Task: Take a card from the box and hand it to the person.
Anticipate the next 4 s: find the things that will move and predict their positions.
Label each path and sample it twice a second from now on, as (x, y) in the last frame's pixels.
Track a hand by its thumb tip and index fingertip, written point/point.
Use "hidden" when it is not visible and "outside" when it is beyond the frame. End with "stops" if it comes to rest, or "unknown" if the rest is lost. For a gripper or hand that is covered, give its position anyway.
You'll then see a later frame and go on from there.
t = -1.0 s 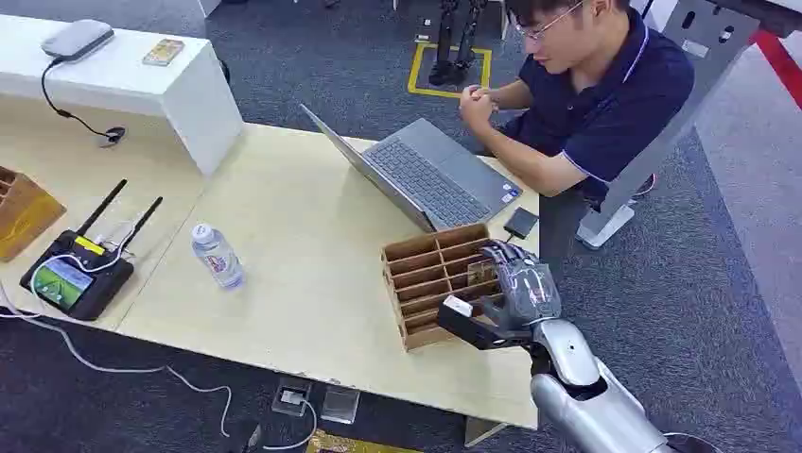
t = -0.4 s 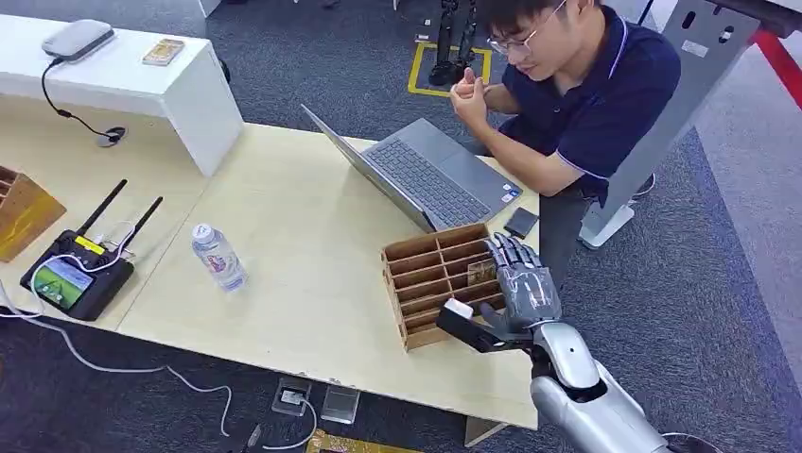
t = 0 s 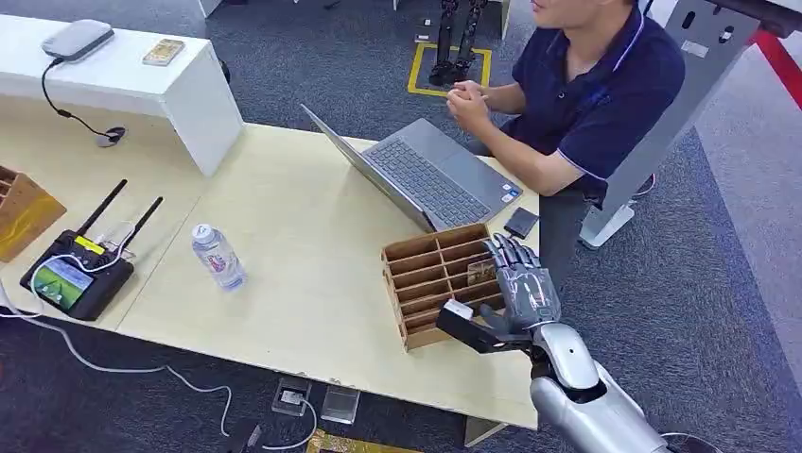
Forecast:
small card: (481, 273) (485, 278) (485, 285) (491, 272) (497, 259) (523, 213) (539, 184) (540, 189) (543, 190)
robot hand: (484, 308)/(485, 239) (489, 292)/(485, 272) (487, 292)/(486, 277) (493, 278)/(492, 264) (499, 264)/(498, 252) (518, 218)/(518, 206) (536, 189)/(538, 178) (539, 193)/(541, 181) (540, 194)/(543, 183)
human hand on the left: (459, 84)/(450, 94) (521, 78)/(505, 88) (526, 115)/(516, 126) (527, 132)/(517, 144) (527, 150)/(518, 161) (527, 157)/(519, 168) (523, 159)/(515, 169) stops
human hand on the right: (466, 86)/(460, 86) (514, 83)/(504, 88) (529, 119)/(514, 123) (530, 138)/(516, 145) (532, 157)/(519, 167) (560, 156)/(546, 169) (573, 145)/(560, 163) (546, 183)/(526, 194) (546, 185)/(528, 193)

